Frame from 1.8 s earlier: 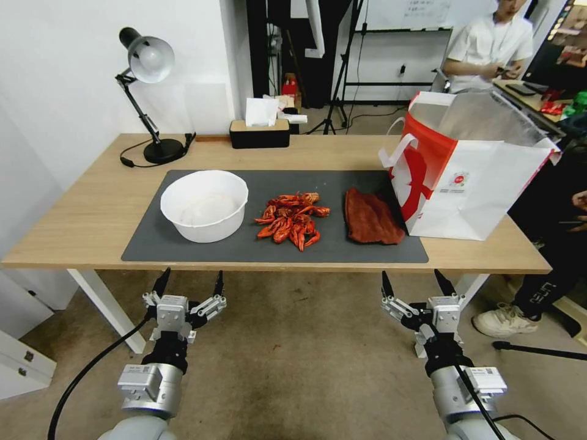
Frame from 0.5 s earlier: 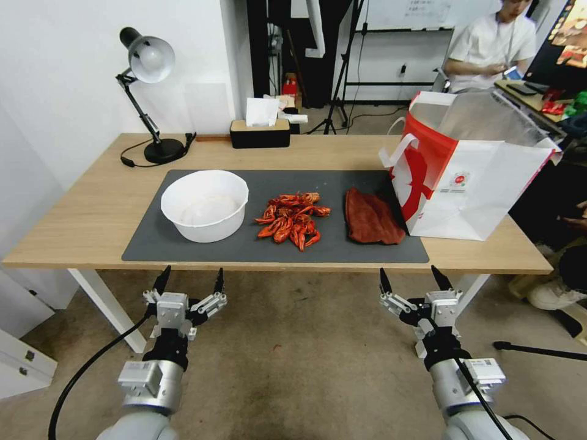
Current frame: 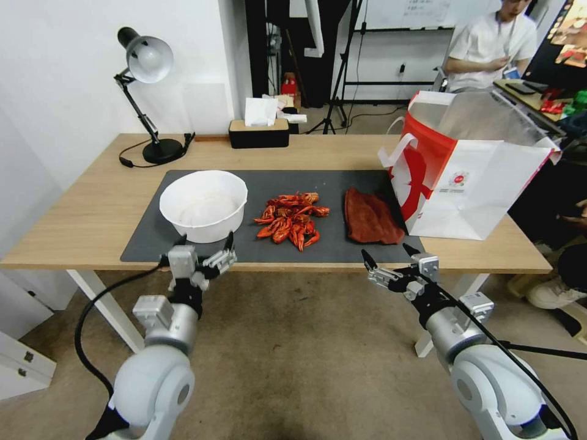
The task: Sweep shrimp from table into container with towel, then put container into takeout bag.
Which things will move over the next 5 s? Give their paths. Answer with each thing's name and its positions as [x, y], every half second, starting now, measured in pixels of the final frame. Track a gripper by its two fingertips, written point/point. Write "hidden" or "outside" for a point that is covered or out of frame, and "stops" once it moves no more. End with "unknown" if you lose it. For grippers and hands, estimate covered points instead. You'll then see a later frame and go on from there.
white plastic container: [205, 205] [205, 205] [205, 205] [205, 205] [205, 205] [204, 204] [202, 201] [201, 198] [218, 234] [244, 313] [252, 312]
robot's left gripper: [187, 239]/[230, 236] [180, 250]/[225, 247] [192, 194]/[228, 221] [192, 193]/[199, 236] [205, 210]/[193, 252] [201, 205]/[191, 240] [197, 218]/[191, 232] [190, 230]/[190, 231] [190, 273]/[190, 274] [212, 357]/[212, 357] [219, 342]/[219, 342]
robot's right gripper: [404, 245]/[364, 251] [398, 234]/[360, 242] [395, 241]/[356, 255] [394, 249]/[355, 263] [389, 260]/[351, 277] [391, 269]/[353, 286] [392, 271]/[354, 287] [391, 274]/[353, 291] [391, 277]/[354, 293] [396, 278]/[358, 292] [394, 266]/[355, 280]

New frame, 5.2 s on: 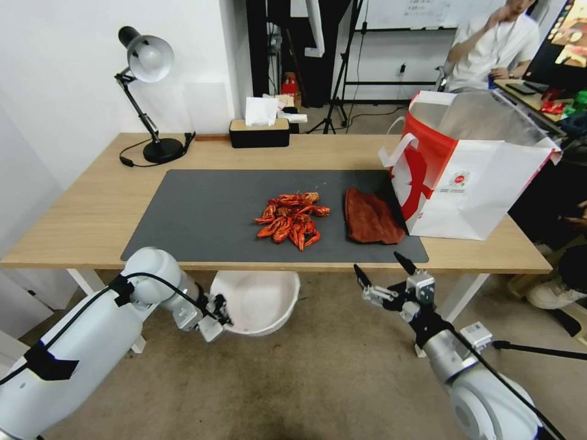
white plastic container: [254, 293] [278, 301] [279, 306] [281, 306] [280, 308] [279, 311] [281, 312] [281, 311] [280, 311] [278, 310] [274, 306]
reddish-brown towel: [371, 218] [371, 218] [371, 218] [371, 218] [371, 218] [371, 218] [370, 218] [356, 194] [337, 160] [318, 165] [313, 175]
robot's left gripper: [230, 325]/[230, 325] [248, 324]/[248, 324] [248, 328]/[248, 328] [250, 325]/[250, 325] [250, 329]/[250, 329] [247, 335]/[247, 336] [250, 335]/[249, 335] [251, 334]/[251, 334] [250, 333]/[250, 333] [249, 330]/[249, 330] [242, 329]/[242, 329]
robot's right gripper: [395, 255]/[356, 267] [399, 224]/[359, 232] [410, 212]/[370, 218] [403, 209]/[365, 213] [383, 211]/[347, 210] [389, 214]/[353, 210] [383, 221]/[361, 218] [370, 220]/[366, 220] [343, 161]/[341, 162] [321, 158]/[320, 160] [319, 178]/[318, 180]

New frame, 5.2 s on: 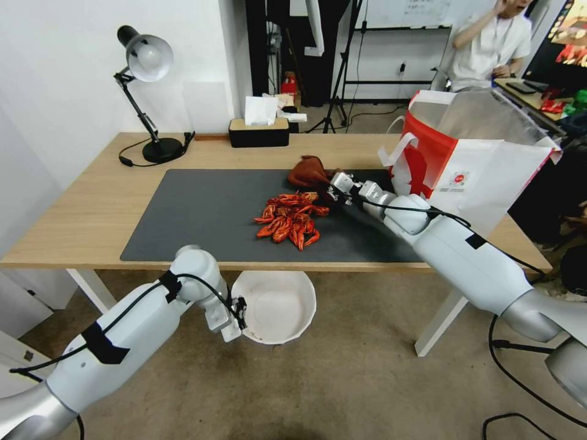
white plastic container: [272, 303] [276, 301] [280, 299] [283, 298] [285, 300] [286, 301] stops
reddish-brown towel: [315, 179] [312, 188] [309, 198] [308, 207] [310, 216] [312, 226] [315, 238] [319, 250] [322, 262] [323, 276] [323, 259]
pile of red shrimp: [292, 219] [289, 222] [287, 224] [285, 228] [285, 234] [284, 241] [282, 253] [280, 266] [279, 276] [280, 283] [280, 287]
robot's left gripper: [241, 323]/[241, 323] [248, 320]/[248, 320] [249, 319]/[249, 319] [252, 319]/[252, 319] [257, 325]/[257, 325] [256, 323]/[256, 323] [259, 322]/[258, 322] stops
robot's right gripper: [323, 180]/[321, 182] [319, 197]/[318, 199] [314, 206]/[313, 208] [316, 218]/[315, 221] [319, 227]/[318, 230] [319, 236]/[318, 239] [323, 246]/[322, 249] [326, 261]/[325, 263] [329, 273]/[328, 277] [332, 287]/[331, 291] [326, 283]/[324, 287]

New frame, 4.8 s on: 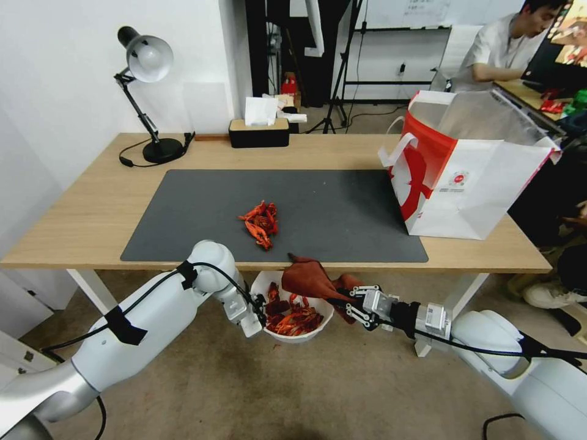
white plastic container: [291, 302] [288, 303] [277, 301] [260, 297] [252, 296] stops
reddish-brown towel: [322, 285] [325, 221] [302, 186] [278, 183] [267, 194] [260, 204] [256, 217] [253, 230] [253, 243] [254, 264] [252, 276]
pile of red shrimp: [282, 287] [279, 287] [271, 285] [260, 281] [254, 280] [252, 281] [252, 285] [252, 288] [251, 295] [250, 302] [251, 305]
robot's left gripper: [263, 324]/[263, 324] [257, 328]/[257, 328] [247, 324]/[247, 324] [229, 319]/[228, 319] [217, 313]/[216, 313] [218, 316]/[218, 316] stops
robot's right gripper: [330, 293]/[329, 296] [333, 221]/[331, 223] [305, 183]/[304, 185] [279, 181]/[278, 183] [274, 195]/[273, 197] [269, 207]/[269, 209] [264, 221]/[264, 223] [263, 234]/[262, 236] [265, 245]/[265, 248] [265, 269]/[264, 272] [262, 285]/[262, 289]

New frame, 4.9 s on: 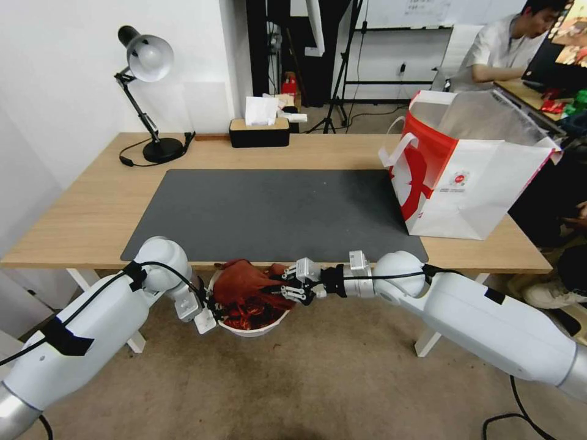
white plastic container: [250, 296] [252, 298] [254, 300] [253, 302] [254, 303] [258, 310] [255, 311] [260, 348] [267, 334] [253, 236] [271, 186]
reddish-brown towel: [251, 284] [273, 241] [355, 197] [361, 220] stops
pile of red shrimp: [250, 305] [253, 305] [254, 308] [253, 310] [254, 313] [258, 320] [256, 321] [262, 357] [271, 344] [258, 248] [269, 201]
robot's left gripper: [221, 319]/[220, 319] [221, 321]/[221, 321] [223, 324]/[223, 324] [222, 325]/[222, 325] [223, 326]/[222, 326] [226, 334]/[226, 334] [225, 334]/[224, 334] [222, 369]/[221, 369] [232, 364]/[232, 364] [232, 272]/[232, 272] [254, 224]/[254, 224]
robot's right gripper: [262, 285]/[262, 288] [277, 219]/[276, 221] [359, 200]/[353, 199] [375, 207]/[350, 203] [382, 194]/[345, 190] [422, 229]/[376, 235] [425, 301]/[384, 296] [410, 299]/[371, 297] [402, 300]/[363, 302] [399, 302]/[360, 304] [403, 309]/[363, 309]

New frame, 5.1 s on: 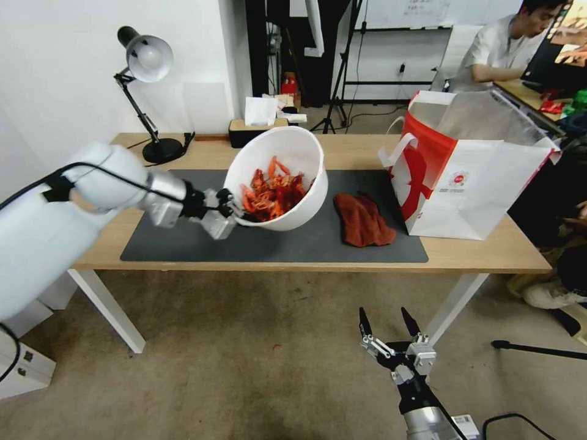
white plastic container: [276, 179] [324, 137] [370, 109] [415, 82] [461, 55] [462, 87] [463, 119] [456, 134] [448, 148] stops
pile of red shrimp: [272, 193] [324, 152] [368, 128] [412, 104] [456, 80] [456, 110] [456, 140] hidden hidden hidden hidden
robot's left gripper: [260, 221]/[260, 221] [313, 179]/[313, 179] [358, 139]/[358, 139] [402, 106]/[402, 106] [434, 116]/[434, 116] [436, 134]/[436, 135] [447, 120]/[433, 142] [451, 96]/[431, 145] [428, 77]/[457, 111] [396, 116]/[441, 117] [338, 143]/[376, 150]

